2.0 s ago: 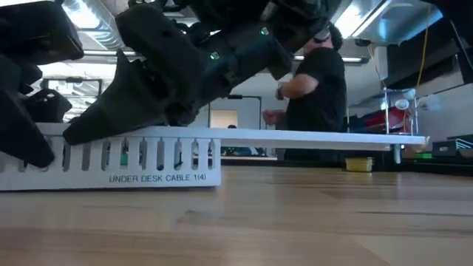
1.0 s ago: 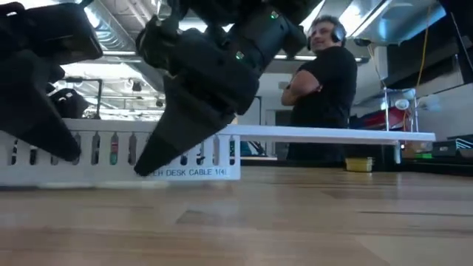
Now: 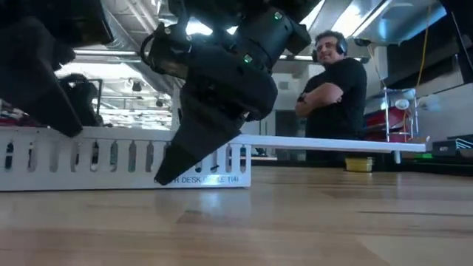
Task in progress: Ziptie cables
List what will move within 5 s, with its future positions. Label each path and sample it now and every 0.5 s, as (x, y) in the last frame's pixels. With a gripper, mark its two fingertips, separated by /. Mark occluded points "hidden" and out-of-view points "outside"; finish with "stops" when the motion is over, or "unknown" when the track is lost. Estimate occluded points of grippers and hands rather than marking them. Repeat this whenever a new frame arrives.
white slotted cable duct: (123, 160) (149, 160) (168, 161) (168, 161) (168, 161) (168, 161) (168, 161) (168, 161) (165, 161) stops
long white duct cover: (253, 140) (301, 144) (334, 145) (334, 145) (334, 145) (334, 145) (334, 145) (334, 145) (330, 145) stops
left gripper: (77, 134)/(100, 129) (83, 120)/(86, 114) (102, 108)/(105, 104) (125, 109)/(130, 104) (149, 110)/(155, 105) (160, 129)/(163, 124) (171, 130)/(174, 126) (176, 138)/(182, 136) (174, 137)/(178, 134) (182, 138)/(186, 134) (171, 157)/(175, 147)
right gripper: (159, 183)/(162, 171) (225, 183)/(227, 172) (266, 177)/(266, 167) (260, 149)/(259, 141) (253, 120)/(252, 115) (231, 79)/(229, 109) (231, 89)/(232, 114) (231, 90)/(232, 113) (232, 97)/(234, 117) (234, 113)/(234, 129) (229, 115)/(230, 129)

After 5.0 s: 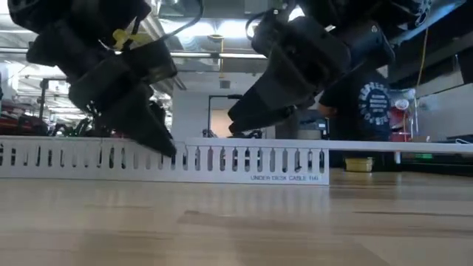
white slotted cable duct: (163, 160) (166, 160) (166, 160) (166, 160) (166, 160) (156, 160) (145, 160) (147, 153) (148, 153) (149, 159) (149, 160)
long white duct cover: (329, 145) (331, 145) (331, 145) (331, 145) (331, 145) (321, 143) (305, 143) (297, 133) (292, 134) (288, 142) (287, 144)
left gripper: (171, 157)/(175, 147) (181, 148)/(186, 143) (181, 148)/(186, 143) (181, 148)/(186, 143) (181, 148)/(186, 143) (168, 154)/(172, 145) (159, 157)/(163, 147) (172, 149)/(176, 142) (176, 143)/(180, 138) (173, 137)/(178, 135) (130, 118)/(134, 115)
right gripper: (229, 115)/(230, 129) (228, 115)/(229, 129) (231, 139)/(230, 136) (232, 146)/(231, 138) (233, 148)/(232, 140) (199, 146)/(199, 138) (157, 144)/(158, 137) (178, 144)/(178, 136) (188, 142)/(187, 134) (191, 138)/(190, 132) (193, 137)/(191, 132)

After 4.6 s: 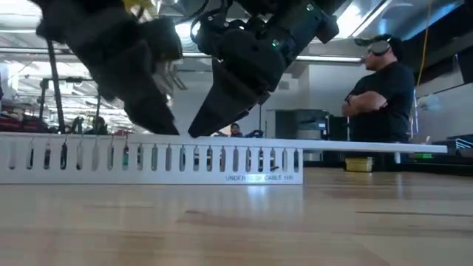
left gripper: (172, 136)/(178, 134) (119, 114)/(123, 110) (112, 149)/(123, 139) (115, 151)/(124, 141) (121, 151)/(127, 142) (129, 149)/(134, 142) (137, 143)/(142, 138) (137, 146)/(142, 140) (137, 146)/(142, 140) (135, 147)/(140, 140) (129, 151)/(134, 143)
right gripper: (192, 137)/(190, 132) (194, 137)/(191, 132) (187, 129)/(197, 133) (178, 128)/(190, 134) (172, 121)/(182, 133) (174, 122)/(183, 133) (177, 128)/(187, 135) (187, 146)/(187, 137) (188, 145)/(188, 137) (188, 153)/(189, 143) (174, 149)/(175, 140)

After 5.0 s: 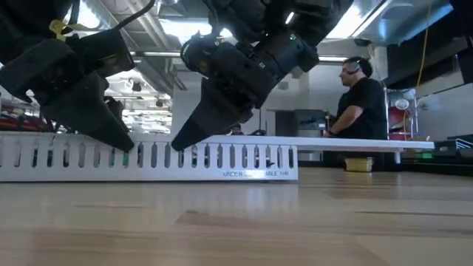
white slotted cable duct: (146, 158) (142, 157) (133, 154) (135, 149) (137, 160) stops
long white duct cover: (282, 142) (273, 140) (257, 134) (255, 134) (246, 144) (248, 144) stops
left gripper: (129, 151)/(134, 143) (121, 155)/(126, 144) (118, 155)/(123, 144) (128, 151)/(133, 144) (161, 137)/(169, 135) (106, 129)/(112, 123) (78, 144)/(86, 136) (88, 148)/(96, 137) stops
right gripper: (174, 149)/(175, 140) (144, 148)/(145, 139) (117, 143)/(117, 134) (128, 138)/(129, 131) (188, 144)/(188, 137) (201, 140)/(198, 134) (189, 130)/(187, 124) (184, 129)/(181, 122) (178, 139)/(175, 132) (171, 149)/(171, 141) (168, 146)/(168, 139)

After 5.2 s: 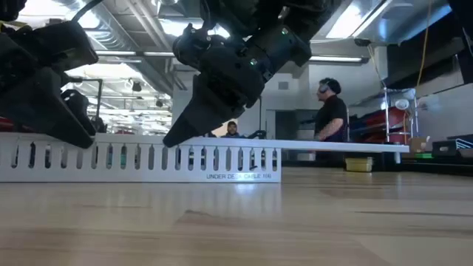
white slotted cable duct: (138, 160) (138, 160) (138, 157) (135, 160) (131, 152) (128, 142) (130, 146) (134, 148) (134, 145) (128, 143) (124, 144)
long white duct cover: (252, 144) (252, 144) (246, 138) (235, 142) (227, 140) (227, 139) (232, 140) (240, 140) (244, 138) (231, 138) (227, 138)
left gripper: (88, 147)/(95, 137) (88, 147)/(95, 137) (89, 146)/(96, 135) (74, 148)/(83, 137) (65, 137)/(77, 126) (72, 122)/(81, 113) (93, 132)/(98, 124) (103, 135)/(109, 129) (98, 129)/(103, 122) (95, 128)/(100, 121) (93, 130)/(97, 122)
right gripper: (166, 146)/(166, 138) (166, 146)/(166, 138) (159, 141)/(158, 134) (145, 143)/(144, 136) (137, 136)/(135, 128) (143, 141)/(142, 133) (169, 162)/(170, 153) (183, 150)/(183, 143) (169, 132)/(168, 125) (161, 130)/(160, 123) (155, 130)/(157, 127)

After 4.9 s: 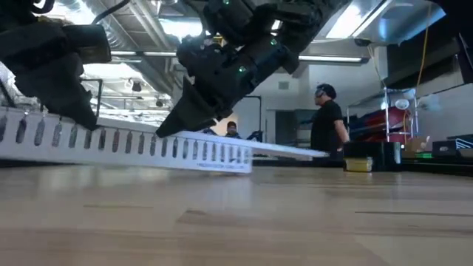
white slotted cable duct: (120, 143) (143, 149) (149, 153) (155, 158) (159, 160) (158, 160) (156, 160) (161, 161) stops
long white duct cover: (213, 139) (285, 137) (291, 139) (297, 142) (301, 143) (298, 143) (289, 144) (303, 143) stops
left gripper: (93, 130)/(98, 122) (91, 130)/(95, 122) (104, 137)/(108, 129) (116, 144)/(120, 136) (124, 149)/(127, 140) (123, 148)/(127, 140) (121, 148)/(125, 140) (124, 147)/(127, 140) (123, 147)/(127, 139) (122, 145)/(126, 138) (129, 145)/(132, 137)
right gripper: (159, 137)/(158, 130) (142, 106)/(151, 116) (137, 116)/(144, 124) (132, 127)/(138, 131) (129, 135)/(133, 136) (130, 140)/(130, 136) (127, 137)/(129, 137) (133, 145)/(133, 139) (133, 152)/(133, 143) (129, 151)/(129, 142) (127, 149)/(127, 140)

